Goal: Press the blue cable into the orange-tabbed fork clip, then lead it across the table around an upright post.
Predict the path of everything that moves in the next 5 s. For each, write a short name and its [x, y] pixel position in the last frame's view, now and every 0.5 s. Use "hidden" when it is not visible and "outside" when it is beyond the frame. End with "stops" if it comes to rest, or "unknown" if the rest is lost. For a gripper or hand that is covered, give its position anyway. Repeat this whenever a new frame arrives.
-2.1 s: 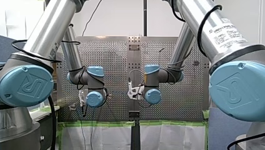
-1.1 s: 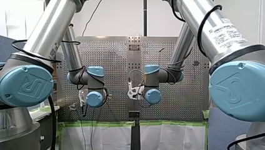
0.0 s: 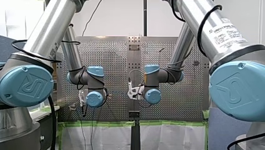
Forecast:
blue cable: [94, 113] [94, 113] [94, 113] [93, 113] [93, 114] [93, 115] [92, 115] [91, 115] [91, 114] [90, 110] [89, 108]
robot's left gripper: [104, 91] [104, 91] [104, 91] [104, 91] [103, 95] [103, 97] [103, 97] [103, 97] [101, 96] [98, 85] [97, 87]
robot's right gripper: [142, 88] [142, 88] [142, 88] [142, 88] [142, 88] [142, 97] [142, 97] [142, 97] [142, 93] [137, 79] [134, 87]

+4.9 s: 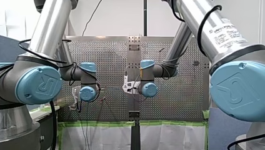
blue cable: [89, 107] [88, 111] [88, 113] [90, 115] [91, 117] [92, 119] [92, 117] [92, 115] [92, 113] [93, 111] [94, 110]
robot's left gripper: [97, 87] [94, 89] [92, 94] [95, 99] [92, 109] [92, 120] [92, 116] [93, 111] [93, 108] [95, 105] [97, 103]
robot's right gripper: [134, 85] [134, 93] [134, 101] [136, 108] [137, 105] [138, 105] [138, 105] [139, 104] [139, 104] [141, 104] [145, 103]

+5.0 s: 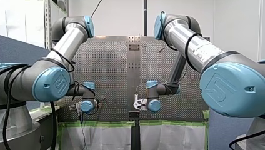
robot's left gripper: [97, 103] [98, 101] [96, 100] [94, 106] [93, 112] [97, 107] [96, 101] [99, 101] [98, 102] [98, 102] [101, 103]
robot's right gripper: [145, 103] [145, 99] stops

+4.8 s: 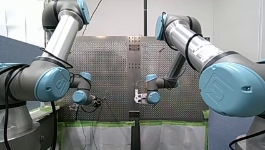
blue cable: [96, 107] [96, 107] [99, 106] [100, 105] stops
robot's left gripper: [99, 103] [103, 101] [108, 96] [110, 95] [113, 97] [113, 95] [113, 98] [114, 98] [111, 98] [111, 98] [114, 91]
robot's right gripper: [146, 98] [145, 99] [145, 99] [145, 99] [145, 99] [145, 99] [145, 99] [145, 99] [145, 99] [145, 99] [145, 93]

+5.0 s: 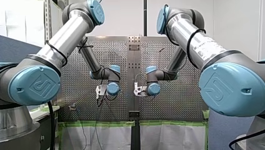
blue cable: [101, 104] [102, 102] [102, 101] [103, 98] [104, 95] [105, 93] [105, 92] [107, 91] [108, 89] [110, 86] [112, 85]
robot's left gripper: [114, 91] [116, 82] [116, 67] [116, 50] [120, 43] [126, 41] [132, 44] [136, 43] [141, 45] [144, 34] [146, 30]
robot's right gripper: [145, 93] [145, 82] [146, 68] [146, 50] [151, 32] [159, 17] [166, 21] [170, 24] [174, 27] [178, 30] [181, 31]

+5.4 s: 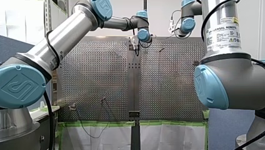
blue cable: [113, 84] [115, 85] [117, 85] [119, 86] [121, 85] [123, 85] [127, 84] [130, 83] [133, 81] [135, 80] [137, 79]
robot's left gripper: [149, 39] [150, 44] [149, 46] [151, 56] [152, 58] [153, 59] [153, 59] [153, 59] [153, 59] [153, 59] [153, 62]
robot's right gripper: [182, 33] [182, 41] [180, 46] [180, 53] [179, 60] [180, 75] [184, 89] [190, 99] [195, 107] [199, 111] [199, 112]

